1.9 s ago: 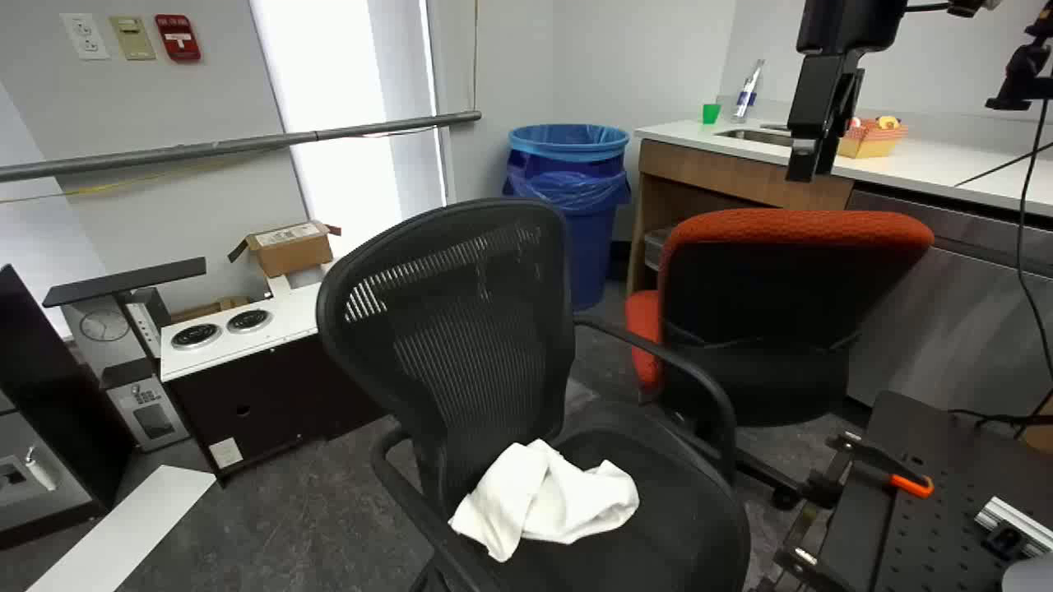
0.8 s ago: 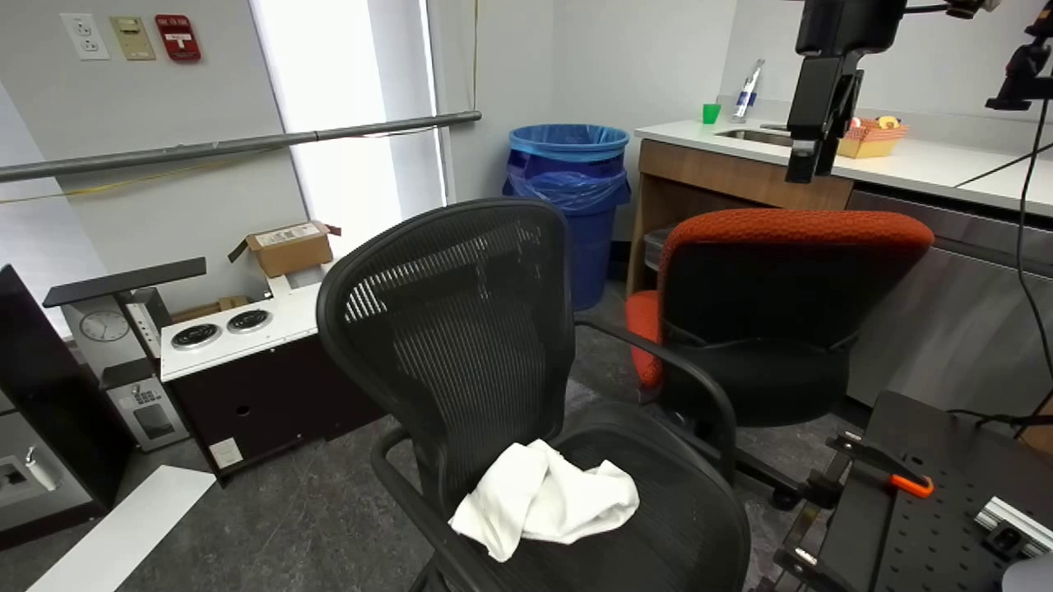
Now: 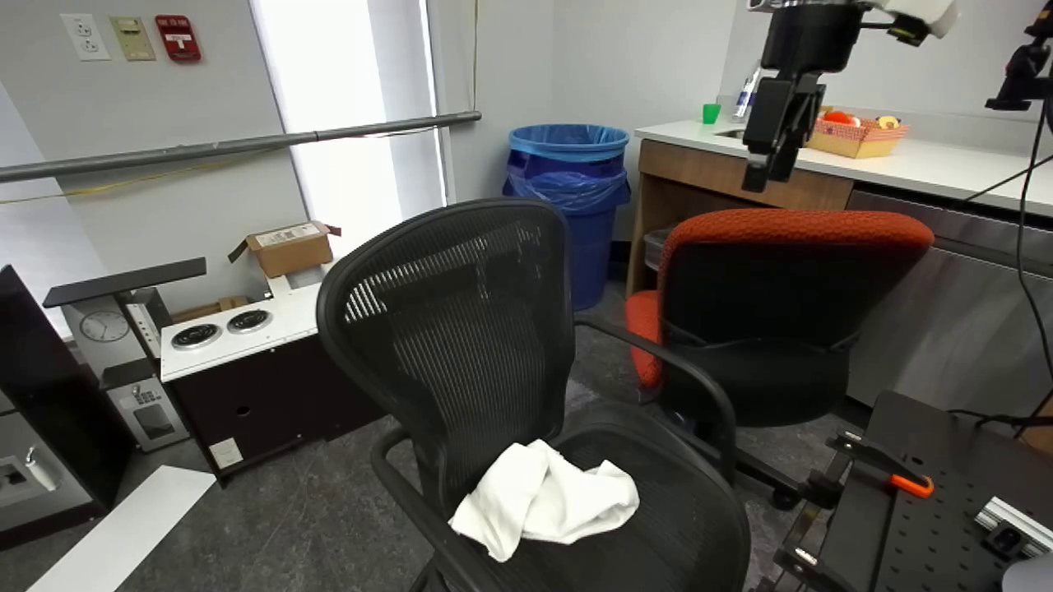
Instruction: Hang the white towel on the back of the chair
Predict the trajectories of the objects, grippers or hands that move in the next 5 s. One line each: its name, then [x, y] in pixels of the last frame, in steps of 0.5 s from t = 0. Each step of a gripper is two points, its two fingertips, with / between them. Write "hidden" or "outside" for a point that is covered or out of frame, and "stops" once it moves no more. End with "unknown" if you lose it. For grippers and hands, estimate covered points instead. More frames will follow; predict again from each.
gripper: [776, 179]/[751, 190] [682, 231]/[654, 250] [645, 275]/[616, 299] [642, 274]/[613, 297] [625, 291]/[596, 315] [584, 349]/[556, 379] [562, 373]/[536, 405] [558, 370]/[532, 402] [561, 378]/[535, 411] [573, 436]/[550, 471] [573, 468]/[552, 505]

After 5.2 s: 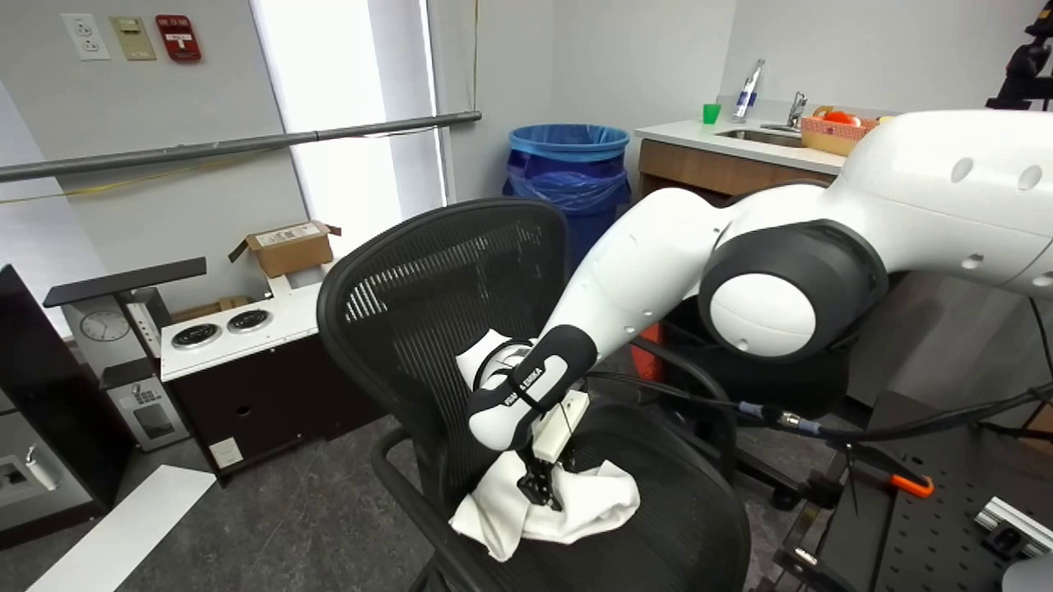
white towel: [541, 502] [540, 501] [537, 497] [521, 477] [498, 449] [484, 389] [482, 377] [478, 362] [473, 347] [465, 332] [465, 331]
gripper: [574, 475]/[559, 505] [564, 471]/[560, 478] [549, 461]/[548, 462] [524, 421]/[523, 422] [480, 333]/[479, 334] [449, 259]/[448, 260] [447, 248]/[446, 249] [447, 248]/[446, 249] [414, 217]/[413, 218] [400, 180]/[399, 181] [414, 184]/[413, 185]

